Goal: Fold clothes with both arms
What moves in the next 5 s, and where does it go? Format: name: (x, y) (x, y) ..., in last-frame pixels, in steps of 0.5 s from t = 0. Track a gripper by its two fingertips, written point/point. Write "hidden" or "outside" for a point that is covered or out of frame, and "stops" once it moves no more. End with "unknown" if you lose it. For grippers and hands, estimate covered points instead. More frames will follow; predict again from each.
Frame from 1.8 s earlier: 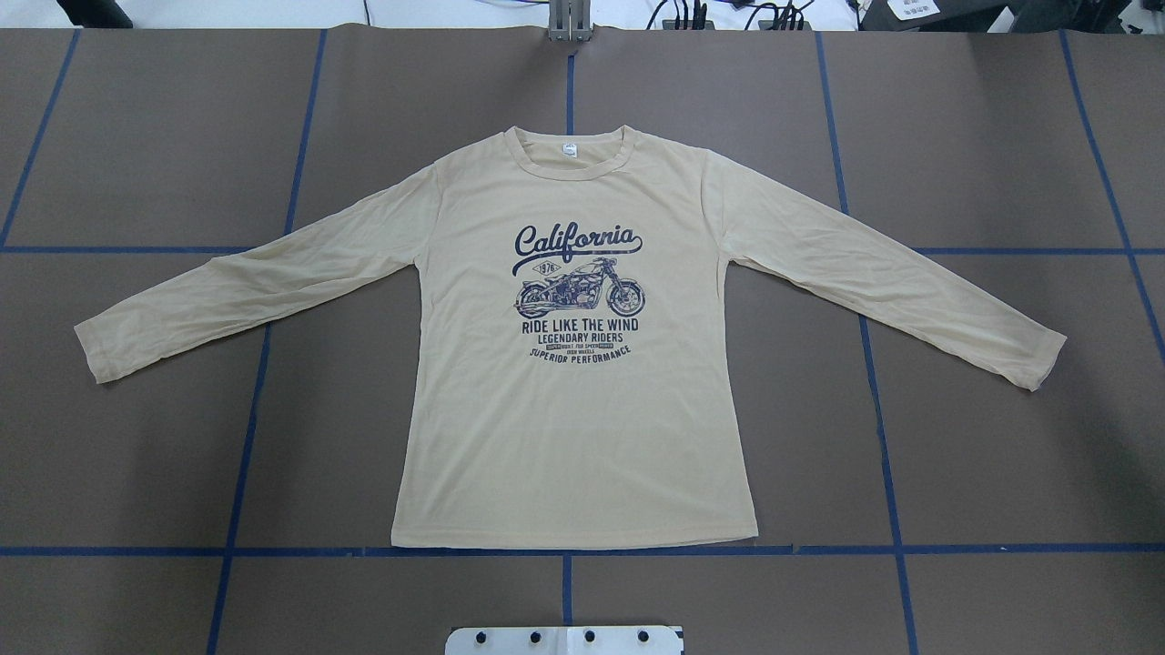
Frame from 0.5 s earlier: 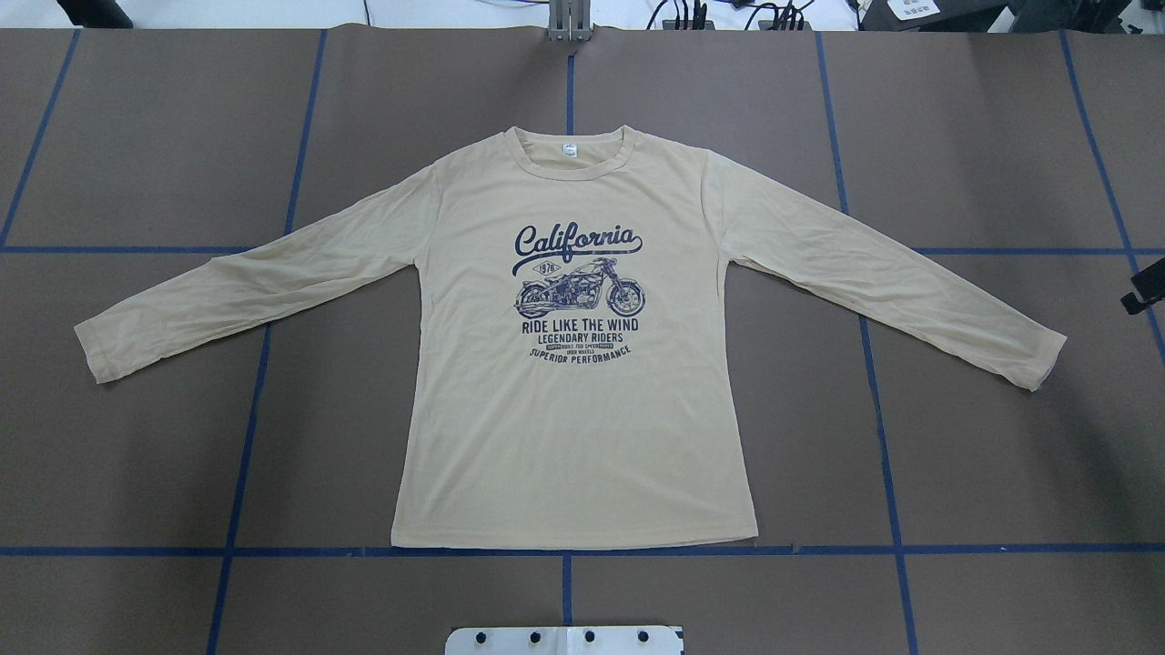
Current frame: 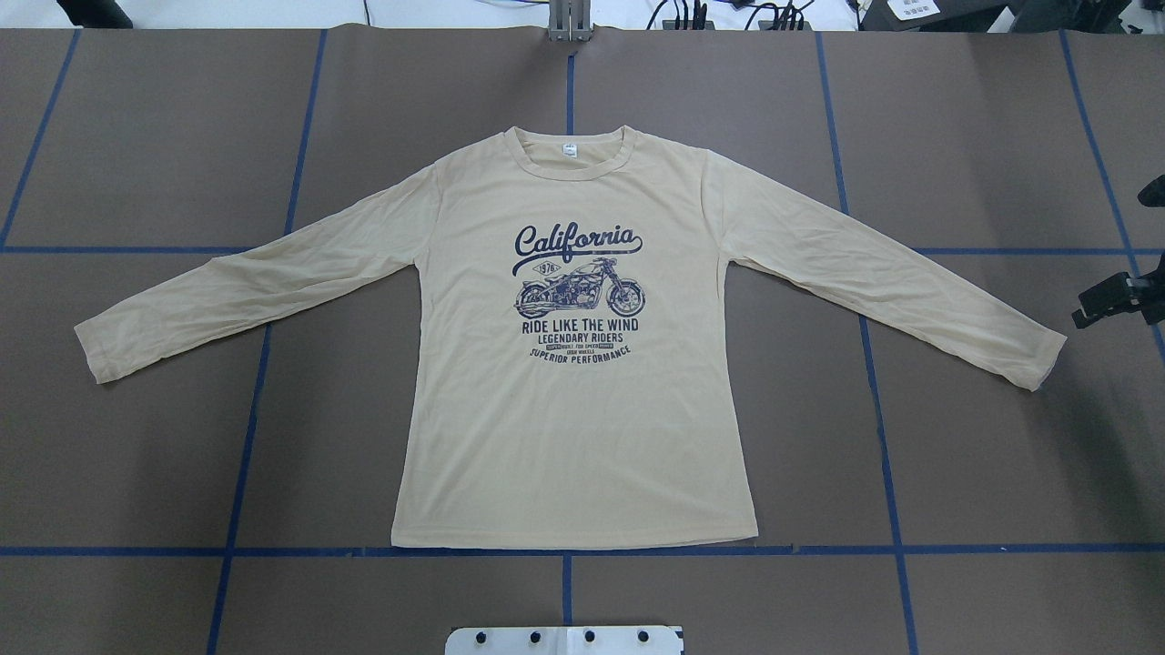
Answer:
cream long-sleeve shirt: (572, 333) (572, 333) (572, 333) (572, 333) (572, 333) (571, 333) (565, 331) (554, 328) (540, 327) (532, 332) (531, 337)
robot's right gripper: (1079, 321)/(1144, 317) (1048, 319)/(1112, 326) (1038, 325)/(1100, 336) (1034, 336)/(1087, 345) (1039, 342)/(1071, 348) (1041, 334)/(1042, 335) (966, 255)/(967, 256) (798, 131)/(799, 131) (624, 69)/(625, 70) (484, 99)/(485, 100) (454, 139)/(455, 139)

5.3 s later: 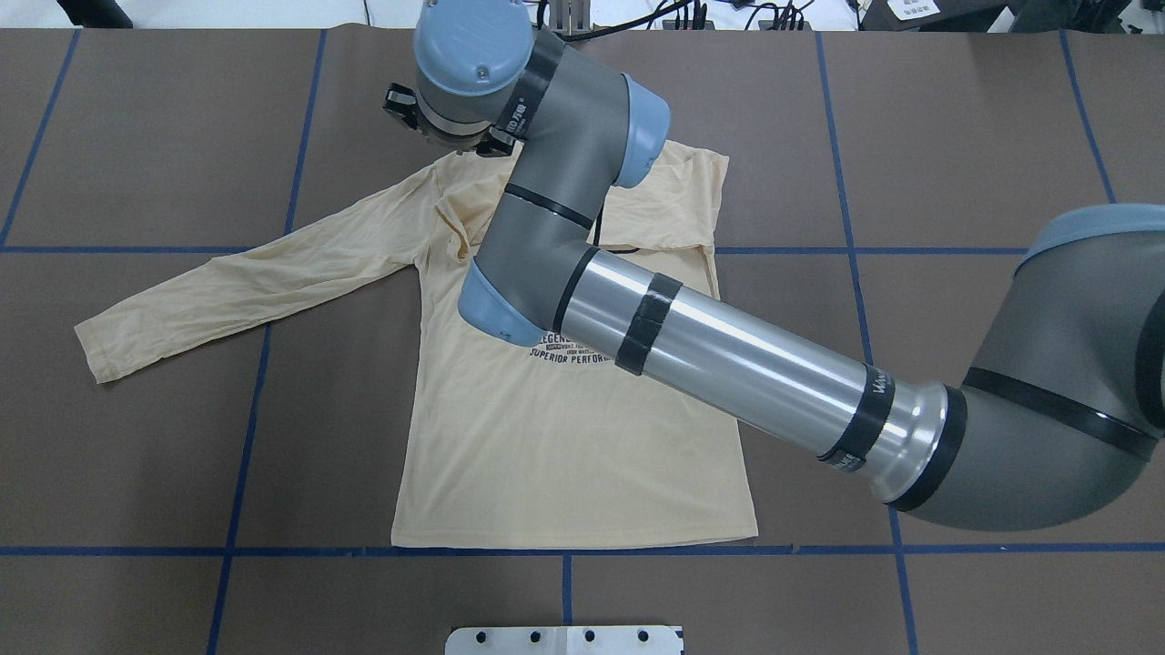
robot's left gripper: outside outside outside (14, 286)/(65, 300) (61, 308)/(97, 317) (79, 323)/(102, 329) (79, 326)/(102, 332) (75, 329)/(98, 335) (75, 330)/(96, 336) (89, 328)/(90, 329) (163, 290)/(163, 290)
robot's right gripper: (434, 137)/(458, 146) (372, 105)/(444, 141) (465, 129)/(532, 172) (545, 159)/(609, 202) (549, 163)/(613, 206) (547, 171)/(611, 212) (540, 176)/(603, 217) (535, 180)/(599, 220) (533, 182)/(597, 222) (534, 182)/(598, 222) (587, 181)/(650, 222)

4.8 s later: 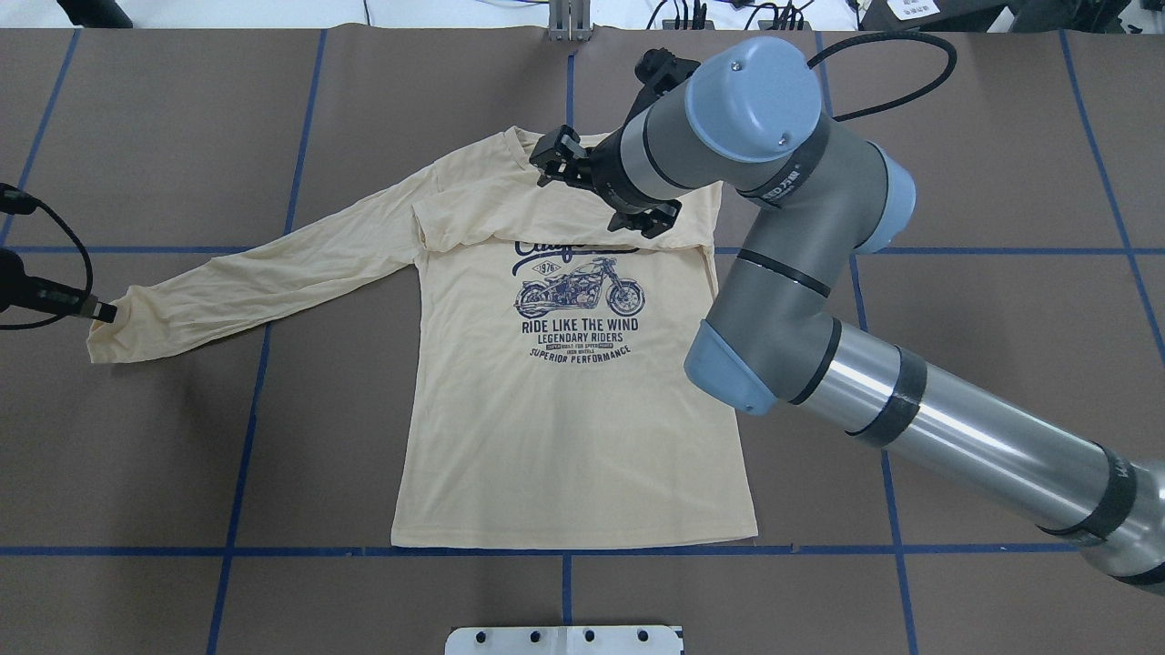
cream long-sleeve shirt: (533, 338) (547, 338) (562, 338) (570, 340) stops
robot's left gripper: (115, 315)/(115, 315) (300, 264)/(300, 264) (527, 230)/(527, 230) (635, 174)/(635, 174) (663, 150)/(664, 150) (694, 157)/(698, 155) (659, 169)/(717, 138) (534, 199)/(596, 165) (495, 204)/(555, 174) stops
robot's right gripper: (548, 181)/(612, 221) (665, 182)/(726, 224) (774, 196)/(836, 229) (802, 203)/(864, 233) (825, 194)/(887, 224) (912, 180)/(974, 209) (872, 208)/(933, 241) (726, 325)/(777, 373) (682, 476)/(728, 522) (704, 499)/(751, 544) (724, 507)/(771, 550)

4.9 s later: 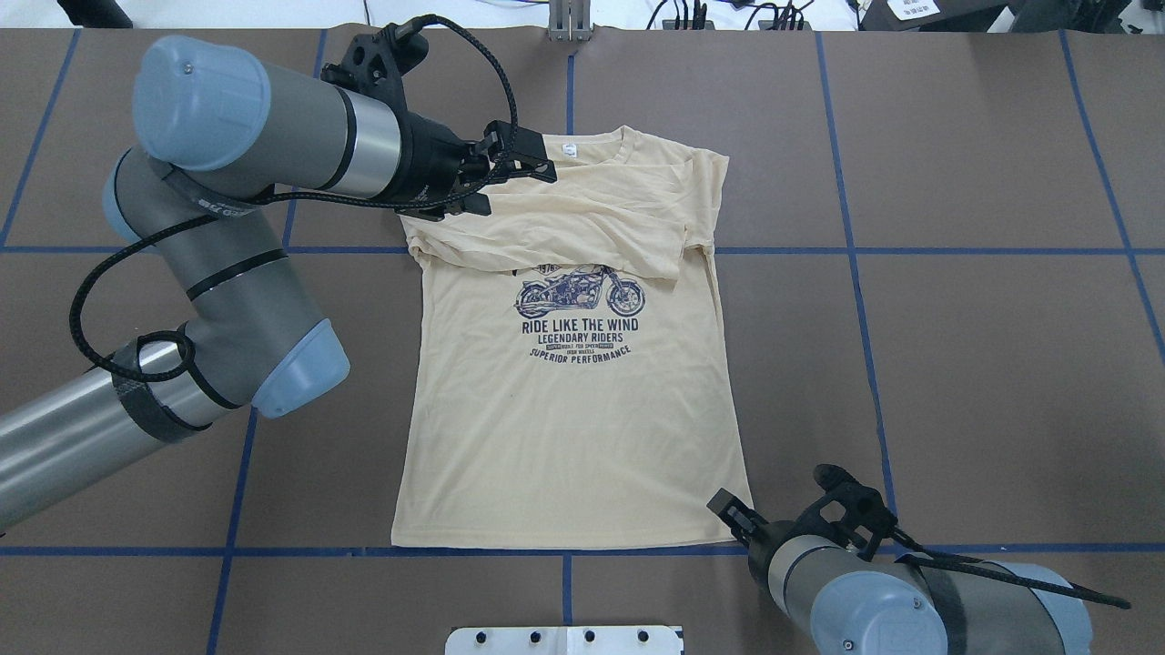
robot's left gripper: (492, 204)/(552, 175) (488, 206)/(548, 177) (480, 210)/(539, 181) (414, 304)/(474, 279) (401, 431)/(460, 407) (402, 500)/(451, 478) (394, 534)/(437, 513) (393, 554)/(430, 535) (400, 552)/(421, 541) (394, 551)/(414, 541) (403, 546)/(403, 546)
robot's right gripper: (723, 507)/(771, 550) (731, 515)/(760, 541) (747, 524)/(747, 525) (758, 520)/(758, 520) stops

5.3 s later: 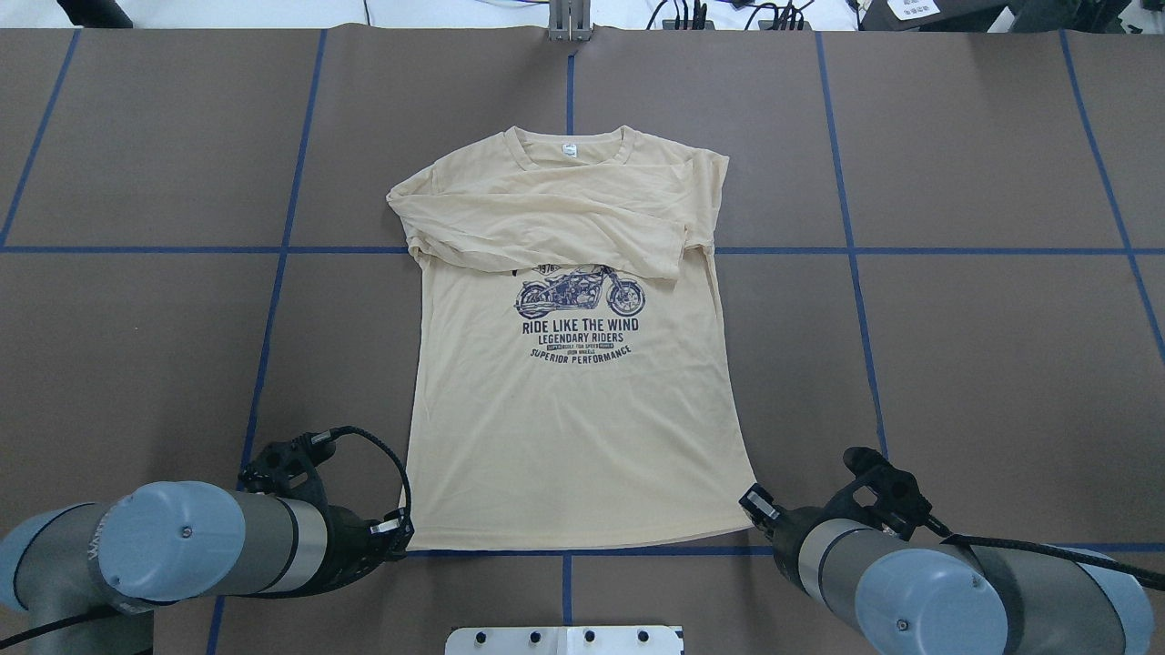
cream long-sleeve shirt: (572, 342) (572, 354) (572, 391) (578, 407) (581, 401) (575, 349) (570, 305) (569, 290) stops
robot's left gripper: (401, 549)/(401, 549) (401, 564)/(401, 563) (397, 605)/(398, 605) (398, 609)/(398, 609) (404, 592)/(404, 592) (415, 442)/(415, 442) (382, 328)/(382, 328) (394, 230)/(394, 230) (404, 208)/(404, 208) stops
robot's right gripper: (761, 518)/(761, 519) (765, 525)/(765, 525) (788, 559)/(789, 559) (803, 588)/(804, 588) (811, 543)/(811, 543) (767, 390)/(768, 390) (775, 260)/(775, 260) (742, 183)/(742, 183) (715, 171)/(715, 172) (708, 171)/(708, 171) (705, 168)/(708, 170)

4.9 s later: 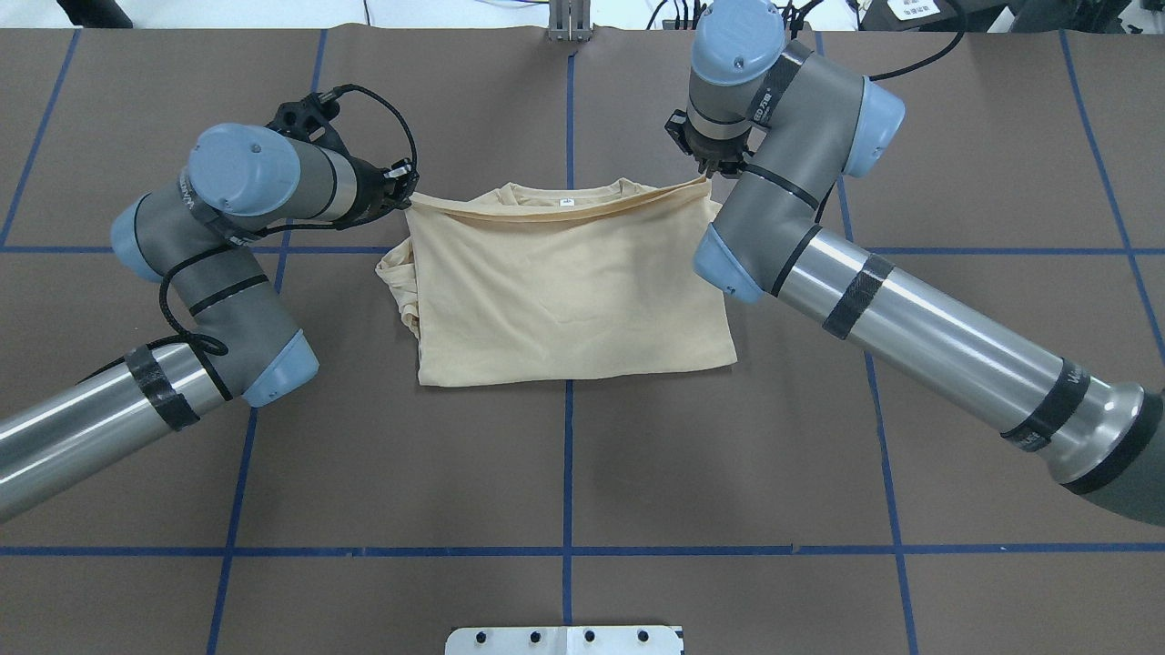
robot's left gripper: (405, 203)/(407, 201) (397, 207)/(414, 197) (390, 202)/(434, 174) (385, 198)/(437, 163) (382, 195)/(435, 158) (382, 195)/(436, 158) (383, 197)/(436, 160) (382, 194)/(436, 157) stops
robot's right gripper: (706, 169)/(708, 170) (678, 145)/(720, 170) (677, 129)/(731, 166) (722, 197)/(774, 248) (725, 268)/(770, 324) (715, 305)/(754, 359) (708, 326)/(745, 376) (712, 323)/(748, 371) (712, 325)/(746, 369) (716, 338)/(726, 351) (716, 339)/(717, 340)

